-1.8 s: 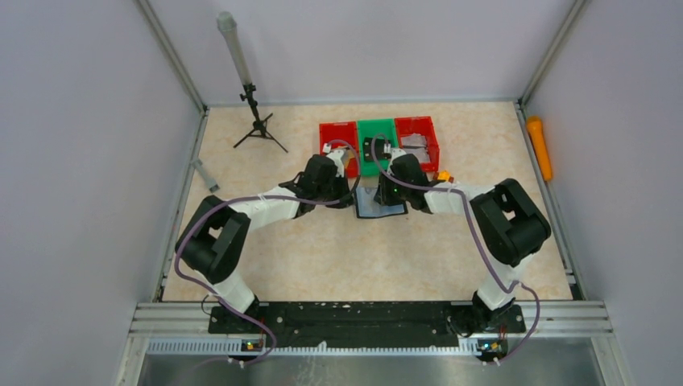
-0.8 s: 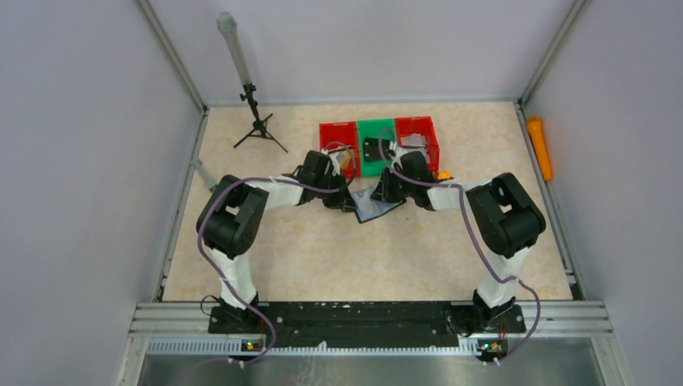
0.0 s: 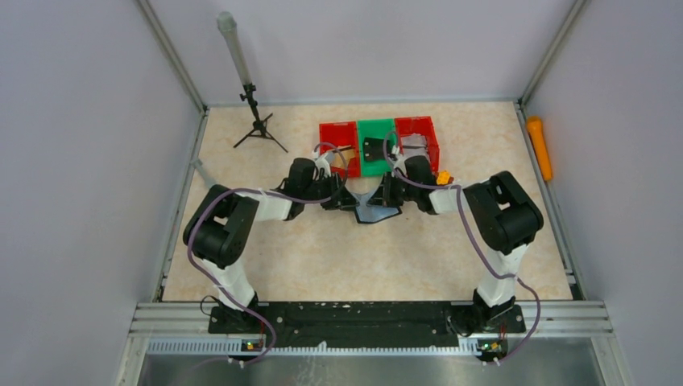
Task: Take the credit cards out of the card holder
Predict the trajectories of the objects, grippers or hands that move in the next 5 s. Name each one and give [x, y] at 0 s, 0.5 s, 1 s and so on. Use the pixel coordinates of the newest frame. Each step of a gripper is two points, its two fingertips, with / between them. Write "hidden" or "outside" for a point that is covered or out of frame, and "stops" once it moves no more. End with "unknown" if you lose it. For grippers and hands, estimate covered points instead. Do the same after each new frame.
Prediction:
black card holder: [377, 206] [375, 207] [372, 206] [368, 200] [368, 194] [368, 191] [369, 190] [370, 195] [369, 197] [366, 195] [363, 193]
pale silver credit card: [366, 206] [365, 206] [362, 205] [358, 201] [357, 194] [358, 192] [359, 191] [361, 195] [361, 197] [357, 195] [356, 193]
robot's left gripper: [356, 204]/[359, 203] [358, 204]/[361, 203] [355, 203]/[355, 203] [353, 197]/[353, 197] [354, 193]/[354, 193] [354, 190]/[354, 190] [354, 191]/[354, 191] [355, 195]/[356, 195] [355, 196]/[355, 196] [350, 192]/[350, 192] [347, 190]/[347, 190]
robot's right gripper: [367, 203]/[368, 204] [366, 203]/[366, 203] [370, 201]/[374, 201] [369, 195]/[371, 195] [364, 192]/[367, 190] stops

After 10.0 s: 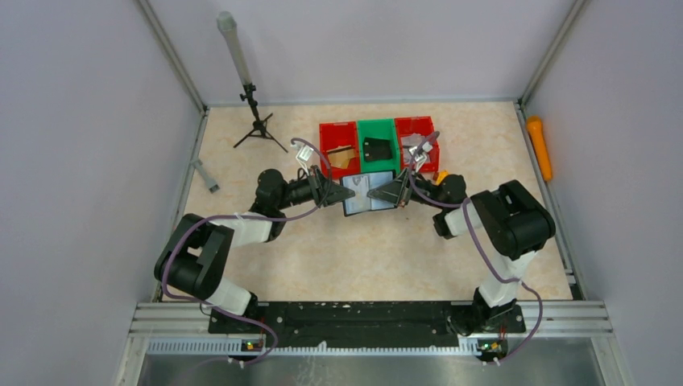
black card holder: [369, 193] [369, 191] [368, 190] [366, 190] [364, 189] [364, 190] [366, 191] [363, 190] [358, 191] [355, 194] [353, 196]
pale silver credit card: [362, 193] [362, 191] [362, 190] [364, 189] [366, 188] [366, 189] [364, 190] [370, 185] [385, 172] [403, 154] [414, 144]
robot's right gripper: [368, 193]/[368, 193] [370, 191]/[370, 191] [371, 190]/[371, 190] [373, 188]/[373, 188] [375, 187]/[375, 187] [372, 190]/[372, 190] [371, 192]/[371, 192] [379, 184]/[379, 184] [387, 177]/[387, 177] [402, 161]/[402, 161] [426, 141]/[426, 141]

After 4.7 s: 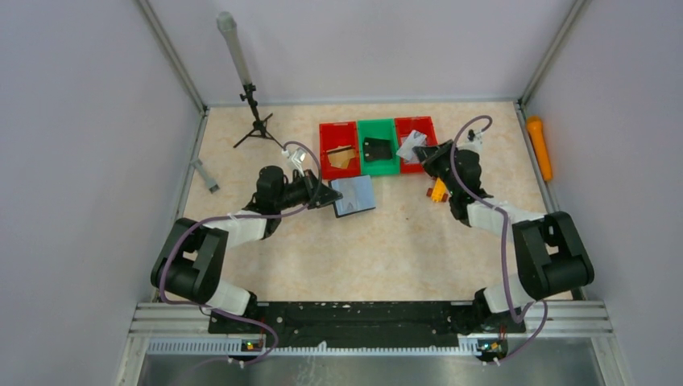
black card holder: [353, 196] [353, 196] [353, 196] [353, 195] [353, 194] [352, 192] [355, 195] [358, 198] [361, 202] [365, 206] [369, 205]
robot's left gripper: [341, 195]/[341, 195] [342, 195]/[342, 195] [342, 195]/[342, 195] [340, 192]/[340, 192] [340, 192]/[340, 192] [340, 191]/[340, 191] [346, 192]/[346, 192] [349, 195]/[349, 195] [348, 203]/[348, 203] [354, 206]/[354, 206] [359, 203]/[359, 203]
robot's right gripper: [416, 148]/[416, 148] [425, 145]/[425, 145] [423, 136]/[423, 136] [415, 138]/[415, 138] [417, 136]/[418, 143] [410, 131]/[428, 143] [404, 161]/[426, 167] [391, 180]/[414, 183] [388, 194]/[411, 193] [363, 213]/[379, 205] [363, 214]/[376, 207]

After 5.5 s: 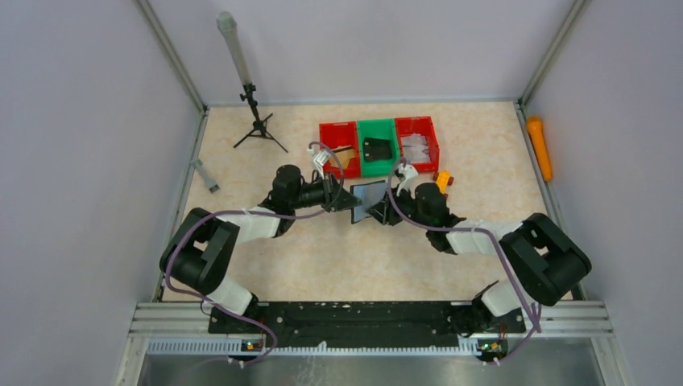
robot's left gripper: [361, 202]/[362, 202] [361, 204]/[361, 204] [361, 206]/[361, 206] [369, 211]/[369, 211] [358, 204]/[358, 204] [358, 202]/[358, 202] [357, 199]/[357, 199] [356, 200]/[356, 200] [356, 200]/[356, 200] [355, 200]/[355, 200] [342, 194]/[349, 195]
robot's right gripper: [367, 209]/[371, 207] [380, 204]/[387, 203] [375, 205]/[380, 204] [373, 209]/[377, 208] [397, 192]/[421, 195] [378, 196]/[399, 194] [383, 195]/[397, 193] [381, 201]/[388, 193] [387, 196]/[388, 192] stops

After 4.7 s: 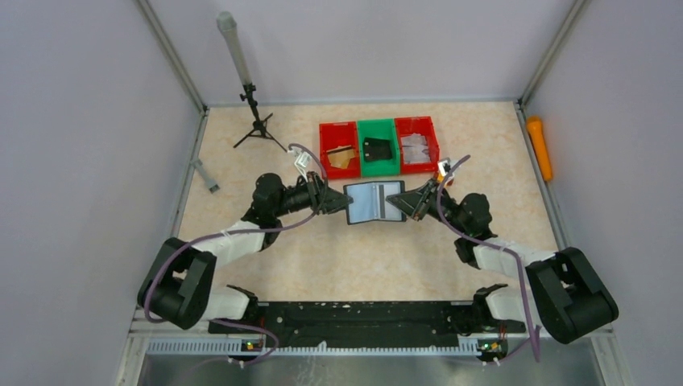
robot's left gripper: [350, 198]/[352, 199] [345, 196]/[353, 198] [360, 208]/[364, 210] [365, 207]/[368, 209] [369, 206]/[370, 207] [371, 207]/[371, 208] [371, 208]/[371, 208] [366, 204]/[366, 204] stops

